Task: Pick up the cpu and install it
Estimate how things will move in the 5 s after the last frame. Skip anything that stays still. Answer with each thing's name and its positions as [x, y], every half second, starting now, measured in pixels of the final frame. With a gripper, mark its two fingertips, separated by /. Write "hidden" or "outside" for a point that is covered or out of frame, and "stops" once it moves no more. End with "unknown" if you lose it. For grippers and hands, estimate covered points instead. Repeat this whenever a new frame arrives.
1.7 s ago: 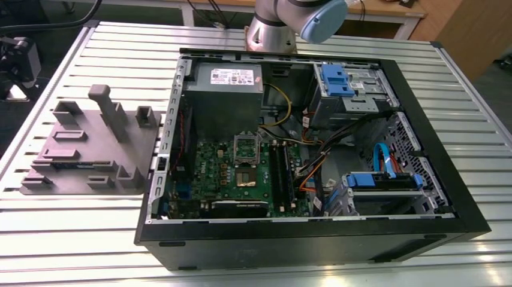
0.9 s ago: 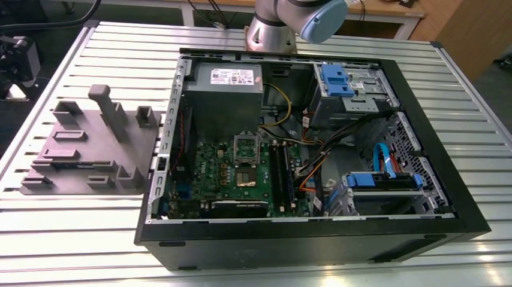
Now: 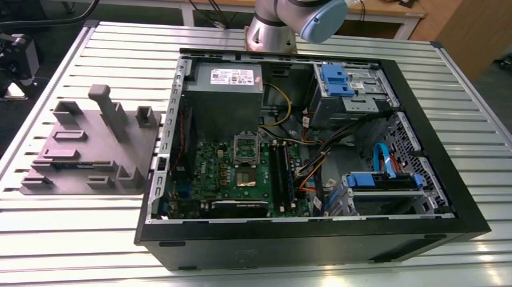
small square silver CPU: [14, 91] [14, 90] [13, 89] [12, 88] [12, 88] [12, 88] [11, 87] [10, 85] stops
gripper: [38, 102]/[14, 103] [38, 101]/[13, 102] [37, 100]/[12, 101] [36, 99]/[11, 100] [36, 99]/[11, 100] [36, 99]/[11, 99] [35, 98]/[10, 99] [34, 97]/[8, 97] [32, 95]/[7, 96] stops

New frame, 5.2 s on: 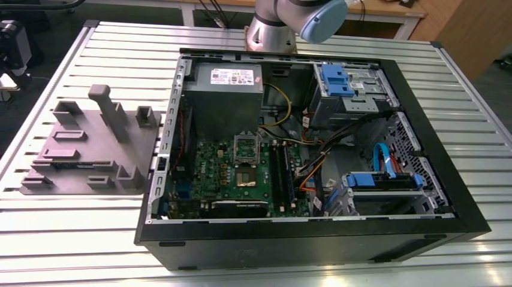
small square silver CPU: [6, 82] [5, 80] [3, 78] [1, 77] hidden hidden hidden hidden hidden [2, 66] [4, 66]
gripper: [31, 94]/[6, 94] [31, 94]/[6, 94] [30, 92]/[4, 93] [26, 88]/[0, 89] [23, 84]/outside [20, 81]/outside [19, 79]/outside [19, 79]/outside [21, 79]/outside [25, 79]/outside [29, 79]/[2, 80]

